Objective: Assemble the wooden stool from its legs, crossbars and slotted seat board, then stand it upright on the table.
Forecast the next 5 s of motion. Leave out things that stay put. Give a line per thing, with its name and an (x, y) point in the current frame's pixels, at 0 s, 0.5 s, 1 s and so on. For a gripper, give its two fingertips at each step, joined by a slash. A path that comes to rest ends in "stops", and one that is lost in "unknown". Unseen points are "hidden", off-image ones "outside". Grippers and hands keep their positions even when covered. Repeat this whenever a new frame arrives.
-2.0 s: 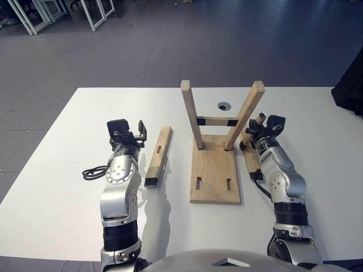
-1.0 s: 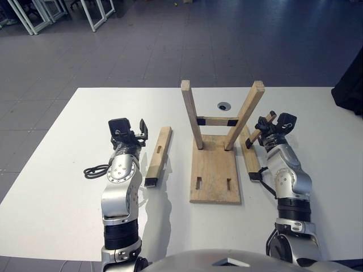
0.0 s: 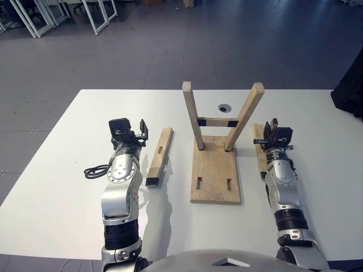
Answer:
wooden stool leg: (261, 152) (265, 152) (267, 151) (267, 151) (267, 151) (268, 151) (221, 118) (173, 85) (139, 67) (157, 109) (173, 143)
wooden crossbar with black ends: (271, 134) (273, 133) (275, 133) (274, 133) (274, 133) (277, 132) (243, 93) (210, 54) (185, 35) (199, 94) (211, 143)
left gripper: (142, 119)/(120, 120) (143, 119)/(120, 120) (143, 120)/(121, 121) (142, 122)/(119, 124) (140, 125)/(117, 127) (142, 125)/(120, 127) (157, 106)/(147, 109) (171, 87)/(174, 92) (184, 80)/(195, 84) (191, 123)/(192, 116) (197, 159)/(191, 143)
right gripper: (267, 122)/(275, 122) (286, 69)/(312, 69) (287, 65)/(318, 64) (268, 125)/(291, 125) (254, 165)/(277, 164) (263, 160)/(275, 160) (237, 140)/(248, 136) (212, 120)/(221, 113) (197, 109)/(205, 99) (219, 134)/(230, 122) (237, 154)/(250, 140)

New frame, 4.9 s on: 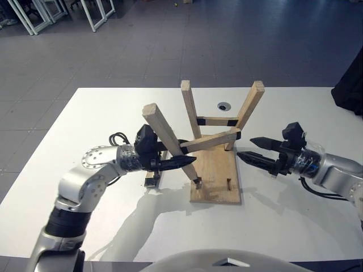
wooden stool seat with two fitted legs: (218, 151) (216, 147) (215, 144) (212, 140) (210, 138) stops
wooden stool leg: (172, 142) (178, 147) (184, 153) (185, 152) (182, 147) stops
wooden crossbar with black ends: (210, 141) (215, 150) (219, 158) (219, 159) (215, 153) stops
wooden stool leg: (158, 156) (158, 156) (158, 156) (158, 156) (158, 156) (158, 156) (158, 156) (185, 117) (212, 78) (234, 46) (235, 45)
left gripper: (197, 158)/(189, 142) (200, 163)/(196, 147) (203, 169)/(202, 153) (199, 171)/(197, 153) (177, 158)/(165, 142) (157, 150)/(138, 143) (155, 176)/(144, 173) (171, 147)/(160, 142) (186, 118)/(175, 111) (197, 95)/(187, 86) (192, 92)/(184, 82)
right gripper: (237, 154)/(250, 140) (237, 156)/(250, 142) (237, 157)/(251, 145) (238, 158)/(252, 146) (241, 158)/(256, 147) (243, 157)/(260, 148) (239, 154)/(258, 145) (232, 107)/(240, 108) (226, 61)/(223, 72) (218, 28)/(209, 44) (216, 38)/(214, 44)

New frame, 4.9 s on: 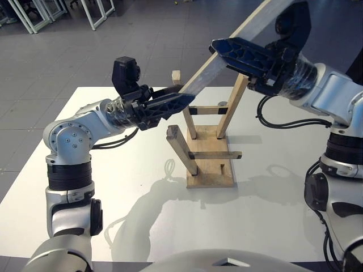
wooden stool seat with two fitted legs: (210, 138) (210, 138) (210, 138) (209, 138) (208, 137) (208, 137) (209, 133) (211, 130) (212, 127) (213, 124) (213, 124)
wooden stool leg: (181, 149) (181, 150) (181, 150) (180, 150) (177, 148) (176, 146) (176, 140) (177, 134) (178, 128) (178, 124) (178, 122)
wooden crossbar with black ends: (215, 155) (215, 156) (215, 156) (213, 156) (210, 156) (208, 154) (208, 149) (207, 143) (207, 138) (206, 135) (206, 134)
wooden stool leg: (234, 46) (238, 40) (272, 115) (271, 147) (263, 153) (255, 153) (247, 148) (241, 144) (236, 140) (233, 138) (232, 137)
left gripper: (195, 96)/(185, 86) (180, 73)/(178, 66) (171, 112)/(159, 102) (171, 123)/(156, 112) (172, 122)/(158, 111) (170, 120)/(156, 109) (165, 118)/(151, 107) (163, 116)/(147, 106) (175, 114)/(158, 104) (211, 110)/(194, 101) (212, 121)/(196, 103)
right gripper: (212, 43)/(209, 49) (234, 18)/(231, 26) (254, 123)/(254, 114) (249, 160)/(249, 145) (242, 165)/(242, 149) (235, 164)/(236, 149) (229, 160)/(232, 145) (224, 156)/(228, 142) (220, 152)/(225, 139) (218, 149)/(224, 136) (217, 147)/(222, 135)

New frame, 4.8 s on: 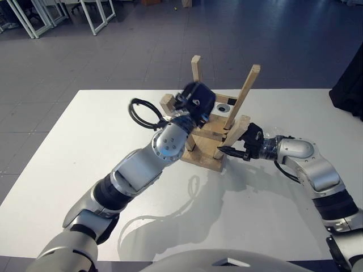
wooden stool seat with two fitted legs: (213, 124) (213, 124) (213, 123) (211, 119) (209, 116) (209, 115) (208, 115) (208, 114) (210, 118) stops
wooden stool leg: (178, 122) (178, 122) (178, 121) (177, 119) (175, 117) (175, 116) (174, 115) (174, 114) (167, 90) stops
wooden crossbar with black ends: (206, 134) (206, 134) (205, 133) (203, 131) (202, 128) (202, 128) (201, 127) (200, 126) (167, 107) stops
wooden stool leg: (233, 137) (232, 137) (230, 135) (230, 132) (229, 128) (229, 127) (227, 126) (226, 126) (158, 118) stops
left gripper: (208, 117)/(192, 101) (217, 126)/(204, 106) (169, 0)/(128, 0) (147, 40)/(118, 40) (125, 80)/(108, 81) (146, 117)/(130, 118) (150, 122)/(134, 123) (139, 125)/(123, 126) (118, 101)/(101, 100) (138, 105)/(130, 92) (167, 110)/(163, 100)
right gripper: (217, 148)/(223, 135) (217, 147)/(222, 135) (216, 146)/(220, 134) (220, 149)/(223, 135) (224, 151)/(227, 137) (255, 35)/(271, 28) (235, 50)/(250, 50) (234, 109)/(246, 97) (191, 132)/(199, 121) (238, 117)/(246, 103) (212, 116)/(217, 104)

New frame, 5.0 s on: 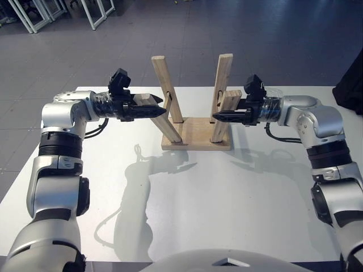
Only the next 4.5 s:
wooden stool seat with two fitted legs: (210, 118) (220, 176) (210, 160) (210, 160) (210, 160) (210, 157) (206, 147) (199, 134) (197, 126) (196, 125)
wooden stool leg: (167, 90) (162, 151) (161, 146) (161, 146) (161, 146) (162, 140) (163, 124) (162, 115) (164, 120) (164, 119)
wooden crossbar with black ends: (167, 107) (159, 156) hidden hidden hidden hidden hidden hidden hidden hidden
wooden stool leg: (158, 118) (150, 161) (154, 141) (154, 141) (154, 141) (157, 134) (161, 130) (159, 147) (157, 158) (157, 157)
left gripper: (167, 110)/(163, 100) (161, 117)/(165, 113) (133, 73)/(125, 71) (133, 178)/(126, 163) (160, 190)/(152, 170) (173, 185)/(166, 168) (164, 153)/(160, 145) (159, 116)/(153, 120) (157, 101)/(148, 110) (138, 112)/(126, 110)
right gripper: (212, 116)/(217, 104) (221, 123)/(226, 120) (244, 108)/(241, 103) (267, 166)/(273, 152) (246, 176)/(254, 158) (235, 177)/(241, 159) (240, 157)/(244, 147) (240, 119)/(244, 124) (240, 94)/(248, 110) (258, 102)/(276, 106)

